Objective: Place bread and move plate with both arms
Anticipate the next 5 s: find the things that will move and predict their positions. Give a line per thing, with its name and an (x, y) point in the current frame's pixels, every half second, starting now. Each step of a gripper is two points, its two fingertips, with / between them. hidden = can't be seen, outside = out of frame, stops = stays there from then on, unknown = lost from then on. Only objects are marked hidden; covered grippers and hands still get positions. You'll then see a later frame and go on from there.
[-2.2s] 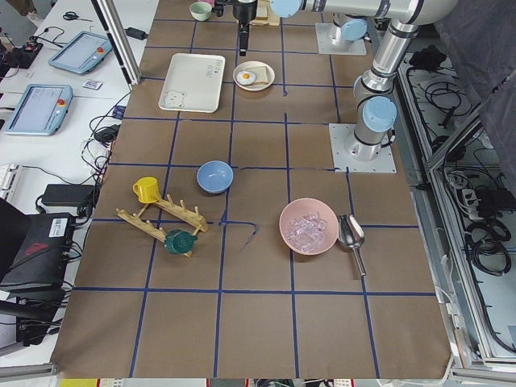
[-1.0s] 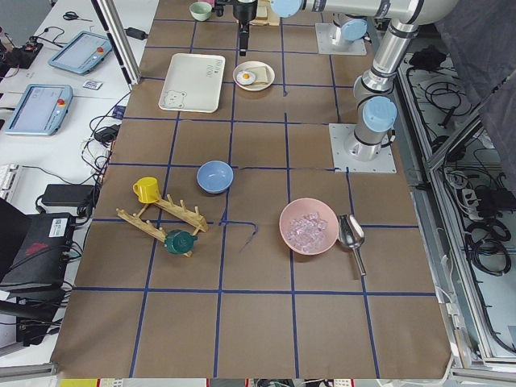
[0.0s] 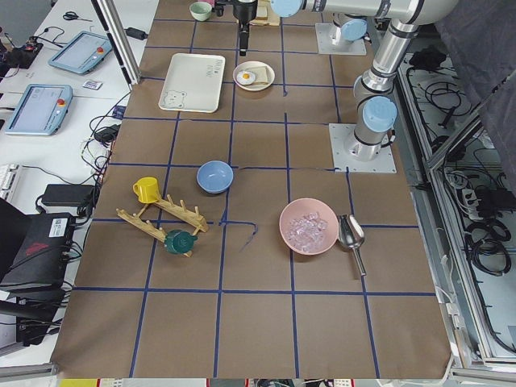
robot's right gripper: outside outside outside outside (252, 8)/outside (253, 18)/(254, 6) (254, 19)/(255, 8) (255, 20)/(256, 10) (256, 18)/(257, 10) (257, 17)/(257, 11) (257, 13)/(257, 11)

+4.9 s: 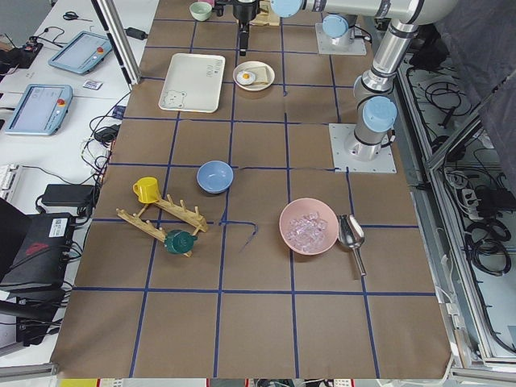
bread slice: (260, 13) hidden hidden hidden (249, 46) (252, 54) (254, 59) (254, 60) (254, 62) (254, 65) (254, 68)
robot's right gripper: (257, 14)/(257, 12) (257, 7)/(257, 6) (250, 2)/(250, 1) (247, 23)/(248, 22) (253, 51)/(254, 49) (255, 54)/(256, 53) (256, 56)/(257, 54) (258, 57)/(258, 56) (257, 60)/(257, 58) (254, 63)/(257, 55) (254, 64)/(258, 54)

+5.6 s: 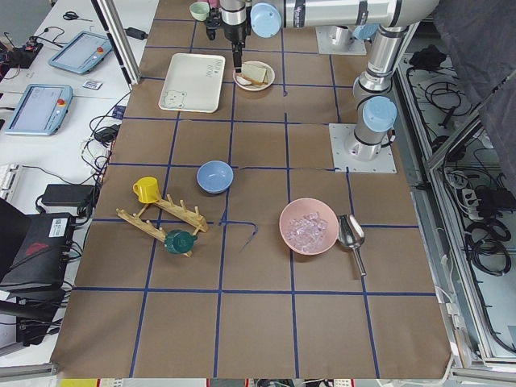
round cream plate: (254, 76) (254, 76) (254, 76) (254, 76) (252, 75) (250, 75) (238, 69) (218, 71) (198, 77) stops
robot's left gripper: (239, 71)/(237, 55) (242, 82)/(238, 66) (252, 93)/(247, 78) (257, 96)/(254, 85) (256, 94)/(256, 92) (251, 89)/(251, 88) (237, 82)/(236, 81) (215, 82)/(214, 81) (201, 89)/(201, 88) (201, 93)/(201, 92) (201, 95)/(198, 83)
robot's right gripper: (245, 50)/(250, 39) (232, 20)/(234, 8) outside outside stops

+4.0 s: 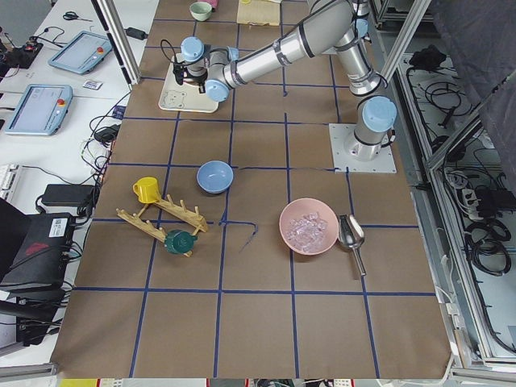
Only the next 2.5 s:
robot's left gripper: (202, 88)/(202, 88) (201, 93)/(201, 92) (201, 95)/(198, 85) (214, 79)/(210, 61) (240, 63)/(235, 46) (251, 62)/(251, 45)

